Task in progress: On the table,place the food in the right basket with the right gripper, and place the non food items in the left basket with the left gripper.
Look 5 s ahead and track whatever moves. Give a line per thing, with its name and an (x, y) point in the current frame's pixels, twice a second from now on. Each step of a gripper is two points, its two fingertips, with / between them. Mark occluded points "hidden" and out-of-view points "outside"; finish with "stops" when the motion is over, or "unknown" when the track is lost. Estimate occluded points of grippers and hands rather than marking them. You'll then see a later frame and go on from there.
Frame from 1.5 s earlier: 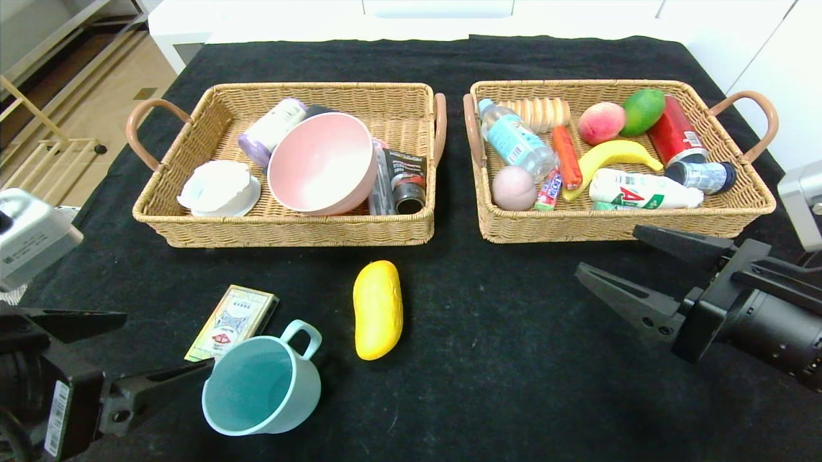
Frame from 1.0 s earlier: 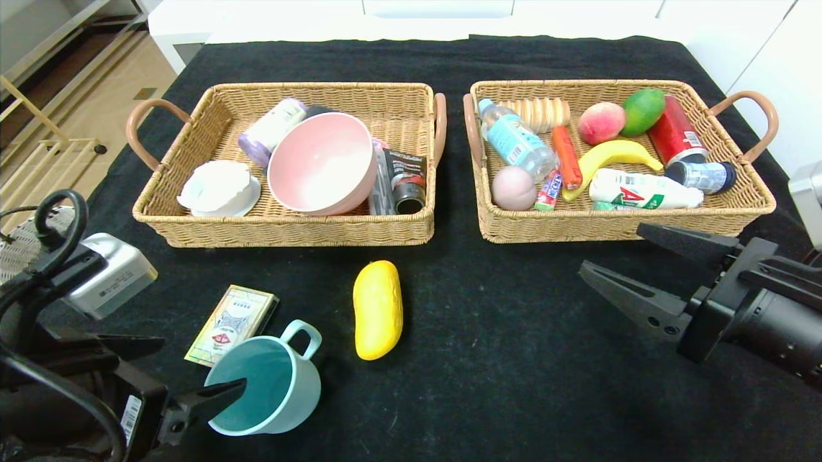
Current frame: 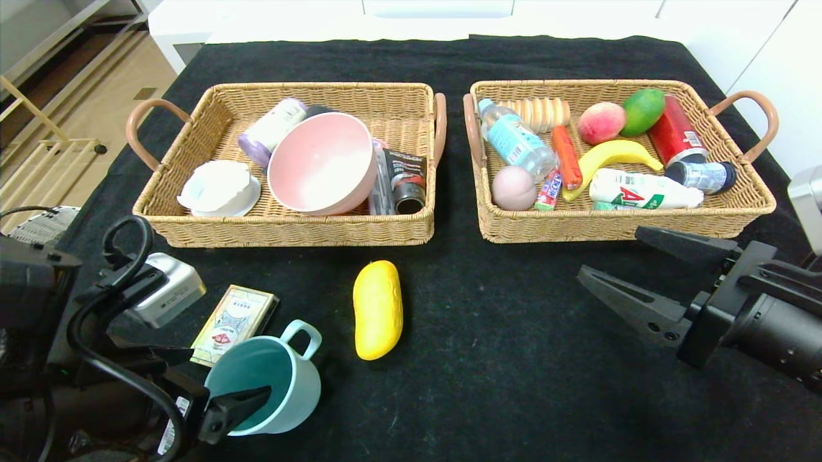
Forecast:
teal mug: (263, 382) (258, 386) (253, 390) (242, 370) (204, 276) (172, 169) (173, 123) (183, 100) (193, 115) (200, 127) (211, 128)
left gripper: (271, 390)/(195, 352) (258, 379)/(209, 357) (244, 368)/(222, 363) (231, 345)/(214, 343) (188, 258)/(173, 261) (151, 163)/(140, 168) (158, 131)/(148, 135) (174, 119)/(164, 122) (184, 126)/(174, 126) (195, 130)/(184, 130) (206, 131)/(185, 129)

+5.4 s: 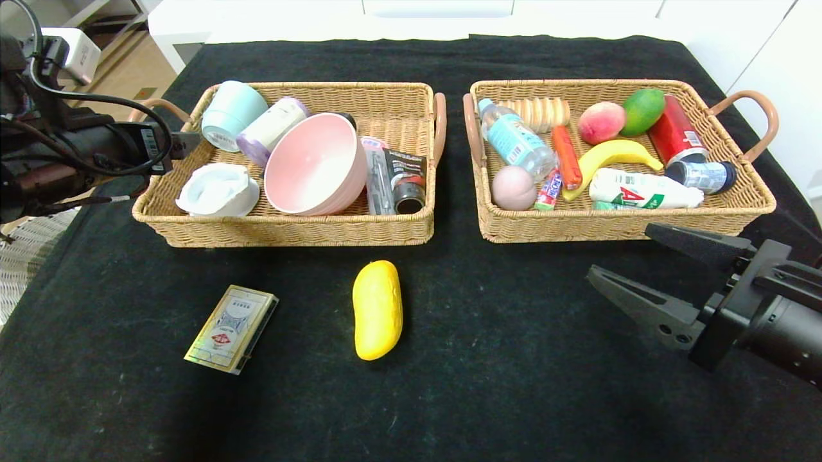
playing card box: (232, 329) (232, 329) (232, 329) (232, 329) (232, 329) (234, 329) (235, 330) (237, 329) (241, 320) (238, 267) (241, 198)
left gripper: (202, 137)/(158, 130) (221, 191)/(168, 179) (240, 248)/(180, 231) (257, 304)/(194, 280) (268, 338)/(205, 308) (267, 338)/(211, 313) (265, 338)/(216, 317) (266, 337)/(218, 318) (269, 327)/(221, 310) (269, 277)/(217, 263) (275, 207)/(223, 197)

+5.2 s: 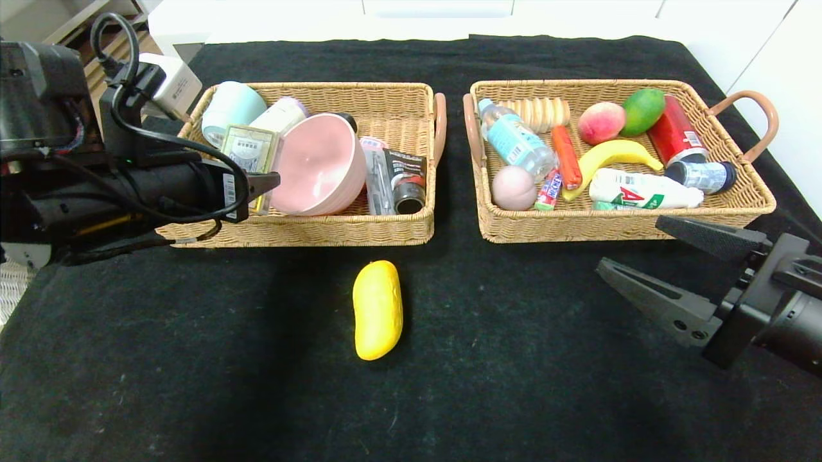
playing card box: (245, 169) (265, 155) (270, 147) (279, 157) (310, 185) stops
left gripper: (280, 178)/(229, 169) (297, 165)/(248, 156) (302, 156)/(252, 148) (305, 159)/(251, 151) (310, 170)/(245, 158) (328, 214)/(254, 199) (372, 262)/(295, 243) (386, 286)/(311, 266) (400, 311)/(326, 290) (407, 325)/(340, 305) (401, 323)/(353, 307)

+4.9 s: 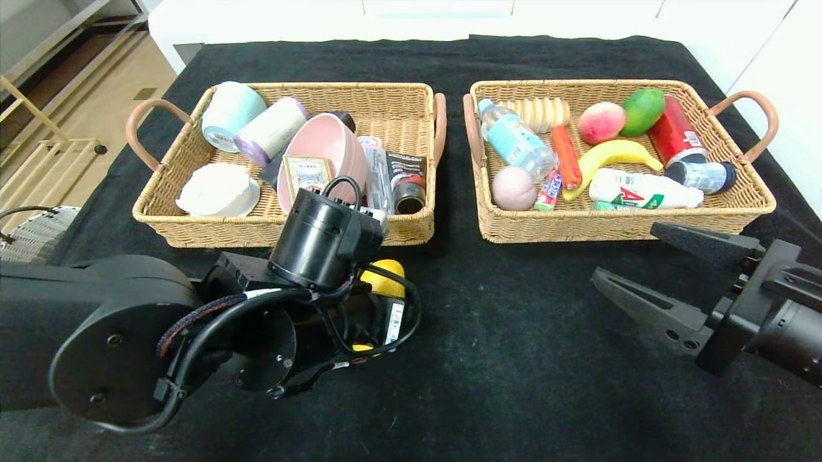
yellow mango: (378, 309) (378, 309) (381, 308) (432, 300) (489, 290) (511, 297) (527, 307) (537, 313) (541, 314) stops
left gripper: (401, 322)/(353, 307) (401, 325)/(353, 309) (403, 322)/(355, 307) (454, 314)/(405, 299) (512, 305)/(462, 290) (535, 313)/(485, 297) (551, 323)/(502, 306) (558, 329)/(504, 307) (553, 331)/(489, 298) (527, 326)/(456, 286) (458, 308)/(386, 265)
right gripper: (592, 273)/(651, 228) (592, 275)/(651, 228) (604, 265)/(662, 219) (617, 254)/(676, 210) (630, 244)/(689, 200) (635, 242)/(694, 198) (638, 242)/(697, 198) (639, 243)/(698, 198) (637, 246)/(696, 199) (630, 251)/(689, 204) (612, 263)/(670, 217)

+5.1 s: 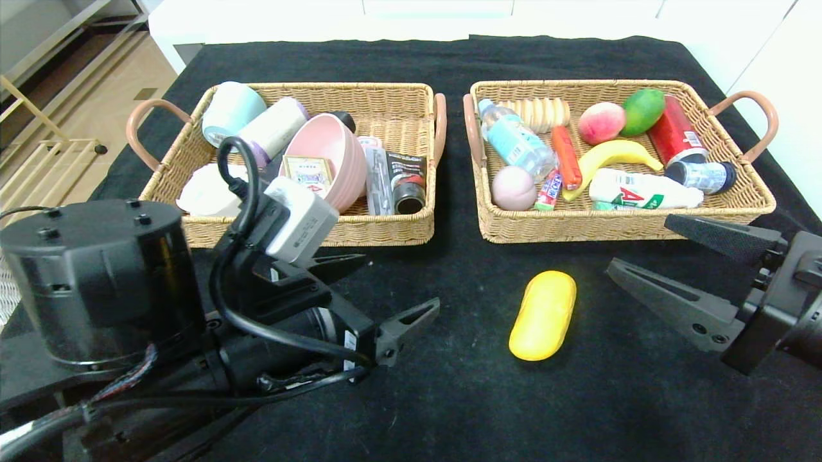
yellow mango: (543, 316) (543, 316) (543, 316) (543, 316) (543, 316) (543, 316) (543, 316) (543, 316) (543, 316) (554, 296) (586, 234)
left gripper: (439, 303)/(367, 259) (397, 304)/(325, 262) (387, 298)/(316, 254) (379, 289)/(309, 250) (369, 277)/(297, 239) stops
right gripper: (608, 266)/(665, 221) (593, 284)/(650, 236) (575, 276)/(652, 254) (538, 283)/(612, 264) (512, 290)/(586, 282) (500, 308)/(576, 308) (503, 313)/(574, 320) (516, 314)/(569, 323) (516, 315)/(569, 324) (527, 295)/(580, 304) (560, 231)/(614, 240)

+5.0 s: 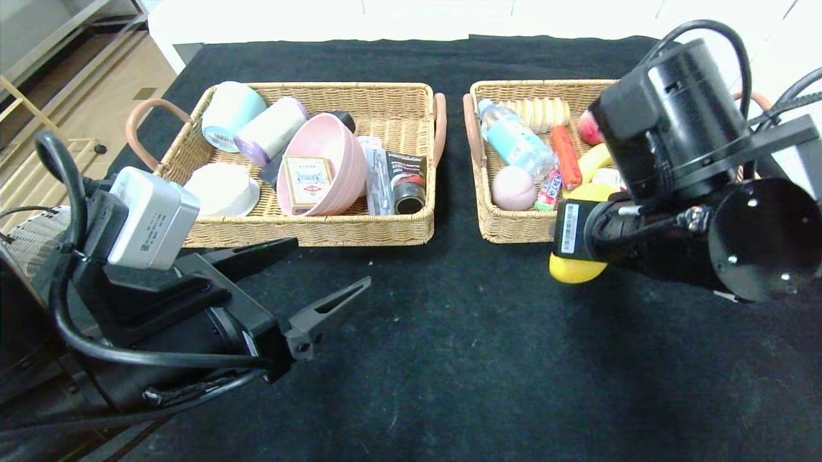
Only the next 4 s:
yellow mango: (586, 234) (617, 170) (608, 148) (603, 150) (605, 160) (607, 170) stops
left gripper: (371, 280)/(299, 241) (371, 281)/(299, 243) (372, 282)/(301, 243) (372, 282)/(301, 244) (372, 282)/(301, 244) (372, 282)/(301, 244) (367, 280)/(294, 241) (317, 286)/(239, 248) (166, 368)/(81, 316)
right gripper: (560, 231)/(614, 240) (589, 163)/(643, 177) (582, 141)/(632, 157) (577, 143)/(627, 159) (576, 148)/(634, 161) (576, 152)/(641, 164) (592, 175)/(663, 169) (673, 222)/(745, 208) outside

